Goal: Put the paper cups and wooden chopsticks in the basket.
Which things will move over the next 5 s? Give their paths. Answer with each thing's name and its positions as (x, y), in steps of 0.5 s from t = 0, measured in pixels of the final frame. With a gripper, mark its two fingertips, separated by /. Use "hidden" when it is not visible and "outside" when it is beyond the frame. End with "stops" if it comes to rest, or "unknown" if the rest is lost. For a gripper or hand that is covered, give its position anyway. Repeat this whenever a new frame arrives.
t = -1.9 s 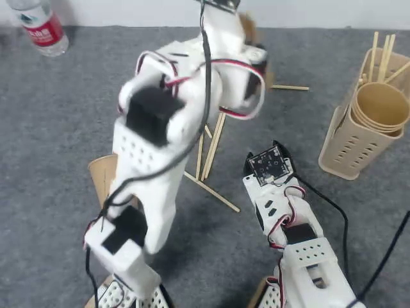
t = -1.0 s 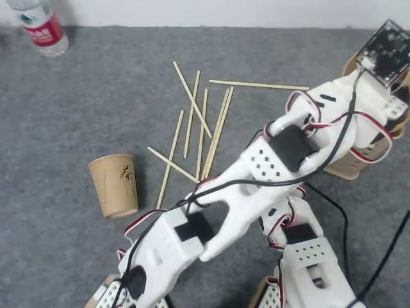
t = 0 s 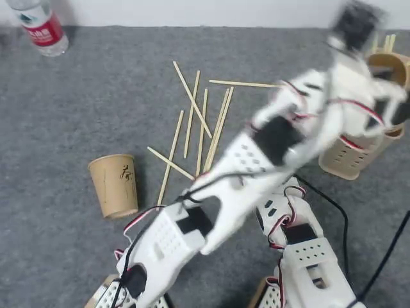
brown paper cup: (386, 83) (384, 83) (382, 83) (378, 85) (374, 88) (373, 88) (382, 91) (390, 100) (382, 108) stops
left gripper: (373, 71)/(407, 106) (265, 90)/(291, 113) (158, 109)/(174, 119) (96, 131)/(107, 131) (101, 150)/(112, 145) (103, 153)/(115, 148) stops
right gripper: (250, 153)/(275, 141) (285, 116)/(304, 108) (320, 78)/(333, 75) (362, 65)/(372, 65) (397, 83)/(405, 84) (397, 87)/(404, 89) (396, 90)/(403, 92) (401, 98)/(408, 100) (388, 101)/(399, 103) (370, 104)/(392, 105) (339, 107)/(363, 103)

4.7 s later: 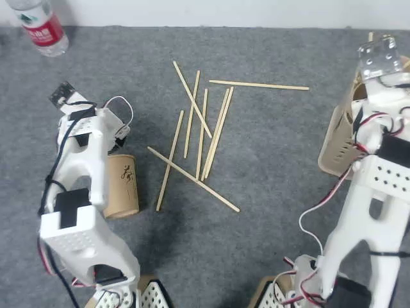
wooden chopstick: (193, 99) (193, 99) (193, 99) (193, 99) (193, 99) (193, 99) (193, 99) (193, 99) (194, 98) (182, 105) (184, 107)
wooden chopstick: (259, 85) (259, 85) (259, 85) (259, 85) (259, 85) (260, 92) (261, 99) stops
wooden chopstick: (215, 135) (215, 135) (215, 135) (215, 135) (215, 135) (215, 139) (214, 143) stops
wooden chopstick: (219, 133) (219, 133) (219, 133) (219, 133) (219, 133) (218, 138) (217, 143) stops
right gripper: (365, 106)/(391, 106) (322, 108)/(345, 102) (279, 110)/(300, 98) (272, 106)/(290, 94) (264, 101)/(279, 90) (265, 102)/(279, 91) (266, 103)/(279, 93) (223, 117)/(237, 106) (192, 128)/(205, 117) (193, 129)/(201, 124) (208, 124)/(213, 121)

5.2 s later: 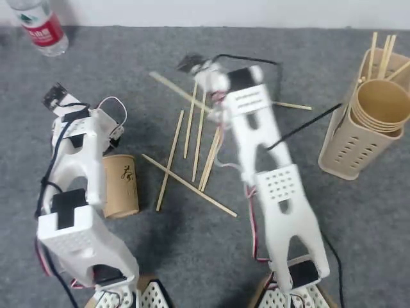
wooden chopstick: (195, 101) (246, 138) (250, 133) (249, 133) hidden hidden hidden (381, 53) (388, 65) stops
right gripper: (219, 119)/(224, 116) (268, 162)/(273, 160) (266, 156)/(272, 153) (252, 141)/(258, 137) (299, 112)/(305, 110) (346, 83)/(352, 82) (393, 55)/(400, 55) (393, 59)/(401, 59) (393, 64)/(407, 68) (343, 64)/(360, 62) (292, 64)/(312, 56)

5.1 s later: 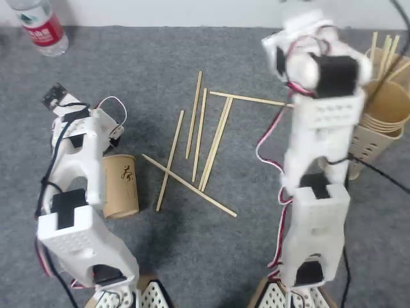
wooden chopstick: (261, 101) (261, 101) (261, 101) (261, 101) (261, 99) (261, 100) (259, 115) (256, 119) (258, 72) hidden (376, 44)
wooden chopstick: (214, 144) (214, 144) (214, 144) (214, 144) (214, 144) (214, 144) (212, 152) (206, 175) stops
wooden chopstick: (217, 144) (217, 144) (217, 144) (217, 144) (217, 144) (217, 145) (216, 152) (214, 165) stops
wooden chopstick: (189, 185) (189, 185) (189, 185) (189, 185) (189, 185) (189, 186) (186, 195) (176, 216) stops
right gripper: (282, 64)/(302, 55) (211, 108)/(228, 97) (227, 126)/(244, 113) (251, 133)/(267, 119) (254, 119)/(267, 106) (254, 109)/(264, 97) (257, 119)/(261, 111) (258, 122)/(260, 117) (271, 65)/(275, 61) (327, 30)/(335, 28) (372, 39)/(379, 39)

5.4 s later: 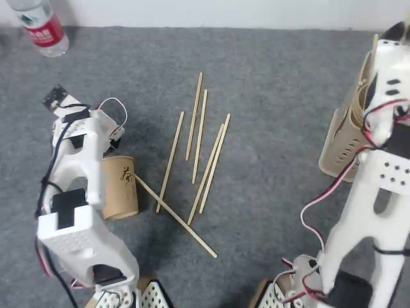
wooden chopstick: (407, 42) hidden hidden hidden hidden (397, 87) stops
wooden chopstick: (206, 175) (206, 175) (206, 175) (206, 175) (206, 175) (205, 175) (204, 175) (202, 175) (207, 175) (218, 176) (228, 176)
wooden chopstick: (215, 164) (215, 164) (215, 164) (215, 164) (215, 164) (214, 164) (211, 165) (208, 167) (212, 167) (219, 168) (227, 169)
right gripper: (403, 23)/(409, 23) (408, 6)/(409, 12) (407, 38)/(409, 42) (389, 37)/(407, 39) (321, 80)/(344, 75) (229, 145)/(246, 134) (216, 146)/(232, 138) (203, 147)/(217, 142) (204, 149)/(215, 145) (210, 153)/(219, 149) (215, 157)/(223, 153)

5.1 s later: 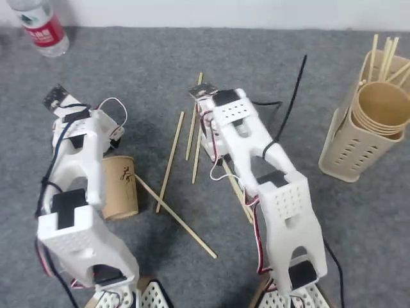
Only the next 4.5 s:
wooden chopstick: (230, 176) (236, 138) (280, 106) (350, 78) (406, 55) hidden hidden hidden (383, 71) (383, 71)
wooden chopstick: (229, 169) (232, 127) (278, 95) (351, 69) (407, 48) hidden hidden hidden (384, 70) (384, 70)
right gripper: (217, 157)/(224, 154) (224, 120)/(231, 116) (271, 89)/(279, 87) (344, 63)/(354, 63) (404, 9)/(409, 12) (407, 24)/(409, 28) (407, 28)/(409, 34) (348, 43)/(362, 46) (238, 86)/(264, 81) (202, 119)/(223, 114)

